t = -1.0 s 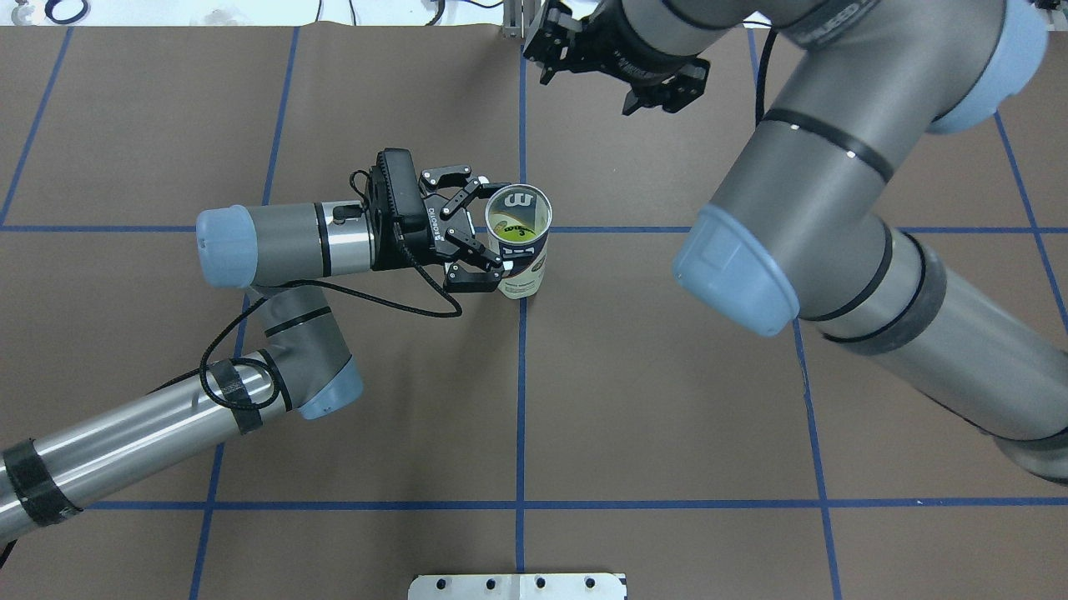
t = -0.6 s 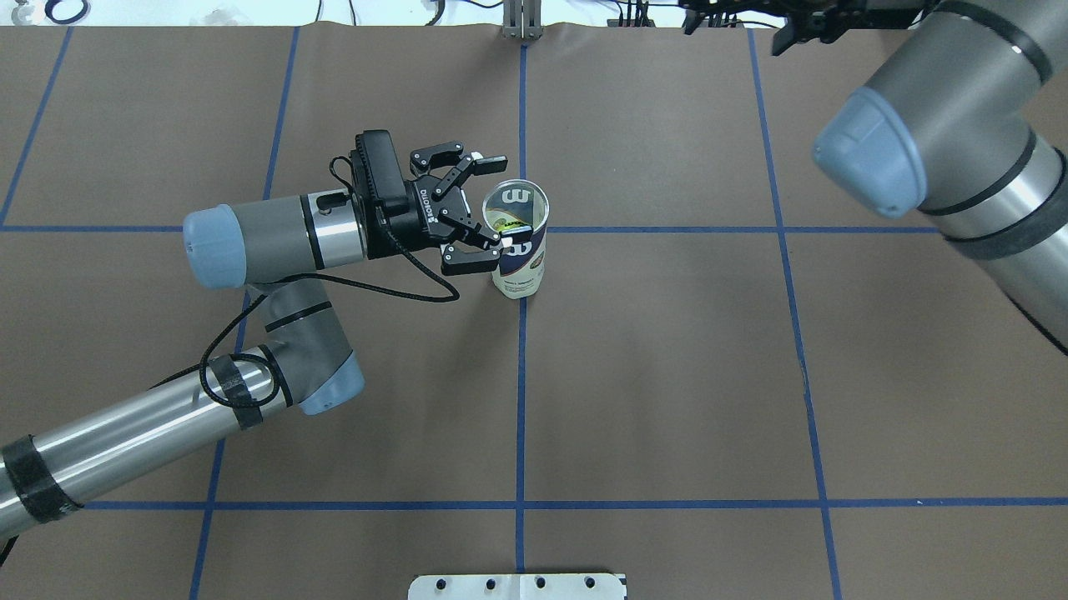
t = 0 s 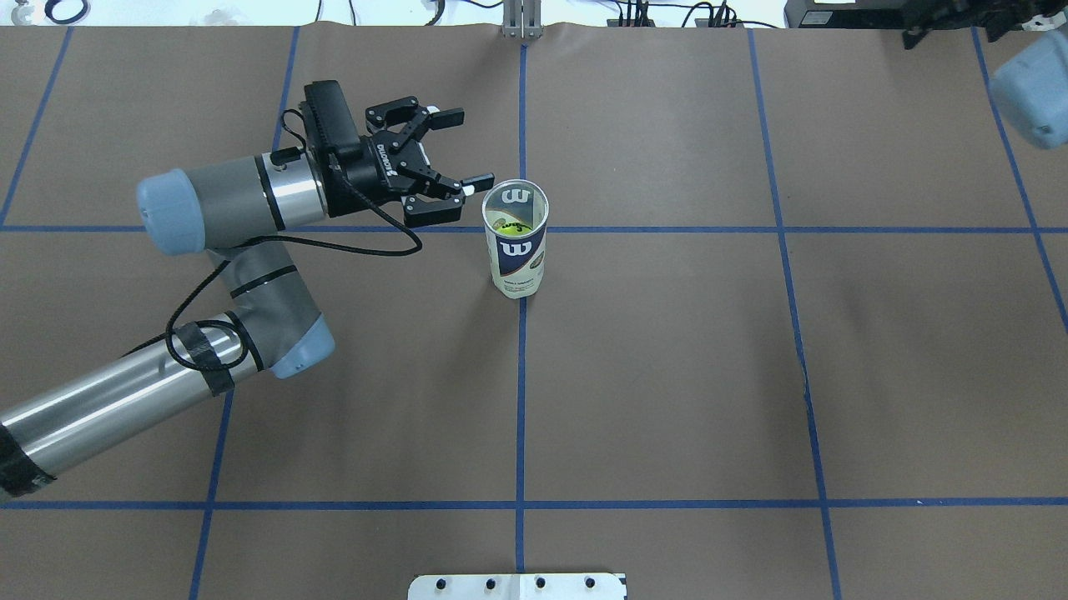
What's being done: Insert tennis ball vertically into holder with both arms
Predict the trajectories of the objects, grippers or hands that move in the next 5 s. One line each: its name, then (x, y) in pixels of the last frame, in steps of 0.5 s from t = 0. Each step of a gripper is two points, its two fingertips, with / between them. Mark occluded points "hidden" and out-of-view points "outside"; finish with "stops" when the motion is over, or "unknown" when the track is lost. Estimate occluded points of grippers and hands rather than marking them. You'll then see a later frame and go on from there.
robot's left gripper: (467, 119)/(495, 179) (359, 72)/(392, 128) (218, 14)/(251, 68) outside/(143, 23) outside/(28, 32) outside outside outside outside outside outside
robot's right gripper: (910, 42)/(987, 35) outside outside outside outside outside outside outside outside outside outside

